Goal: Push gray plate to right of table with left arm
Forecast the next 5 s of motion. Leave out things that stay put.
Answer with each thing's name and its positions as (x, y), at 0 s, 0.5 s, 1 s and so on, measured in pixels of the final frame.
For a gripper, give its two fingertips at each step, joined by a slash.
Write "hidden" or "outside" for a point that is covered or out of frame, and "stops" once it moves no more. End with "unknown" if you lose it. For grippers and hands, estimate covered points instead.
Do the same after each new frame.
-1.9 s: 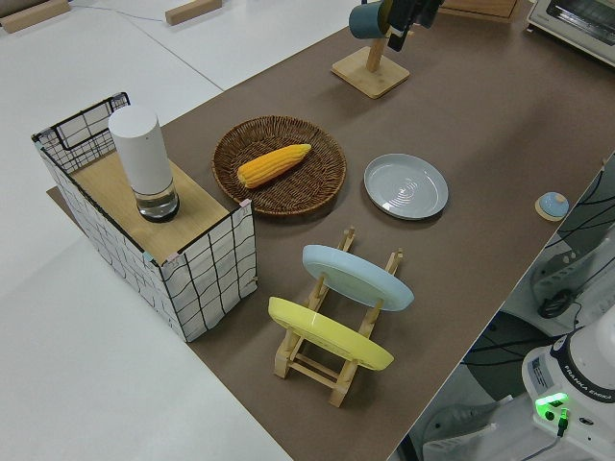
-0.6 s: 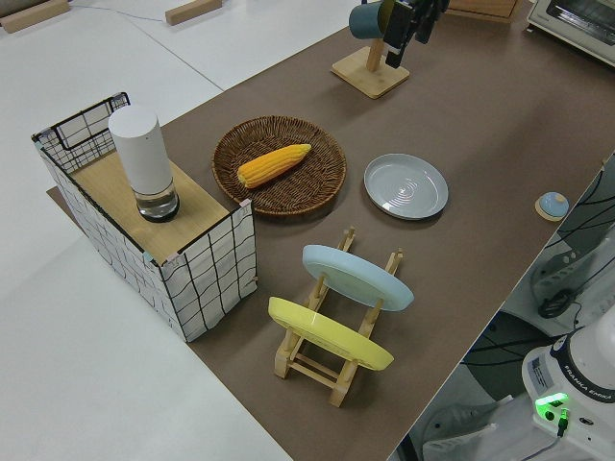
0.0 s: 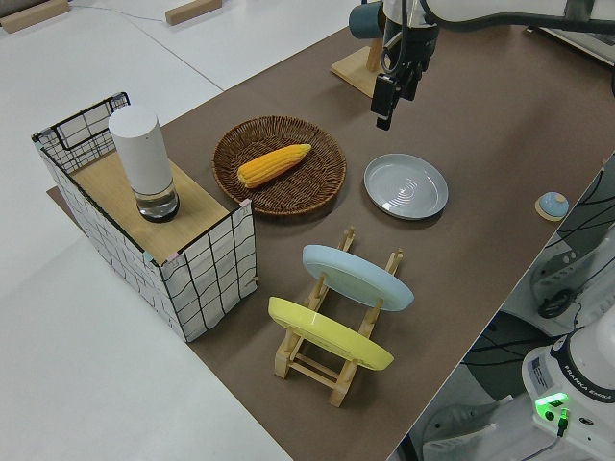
gray plate: (406, 186) (406, 186) (406, 186) (406, 186) (406, 186) (410, 189) (414, 192) (419, 193) (429, 181) (440, 166) (451, 150)
black robot gripper: (382, 128)/(407, 98) (389, 160)/(412, 130) (396, 193)/(417, 161) (393, 210)/(413, 179) (389, 227)/(409, 197) (392, 225)/(406, 203) (395, 223)/(402, 210) (399, 219)/(402, 213) (410, 208)/(413, 202) (424, 191)/(426, 185) (437, 173)/(440, 168)

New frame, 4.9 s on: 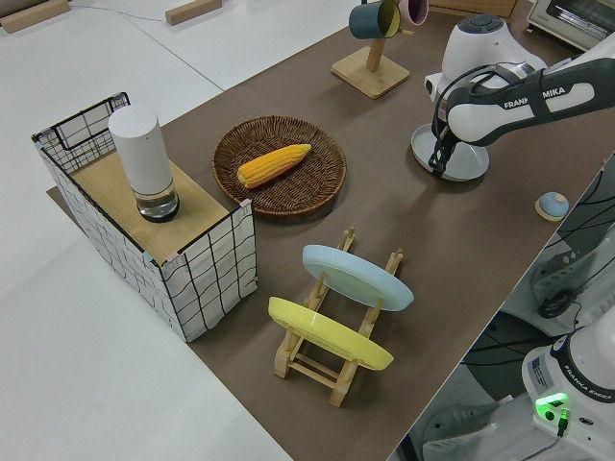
gray plate: (450, 153) (462, 134) (479, 123) (495, 113) (504, 109) (506, 105) stops
black robot gripper: (435, 176)/(438, 170) (451, 159)/(454, 154) (470, 147)/(472, 143) (489, 137)/(491, 132) (498, 134)/(500, 129) (499, 134)/(509, 119) (487, 127)/(501, 108) (471, 117)/(489, 96) (436, 122)/(456, 99) (400, 127)/(424, 103) (382, 117)/(407, 90)

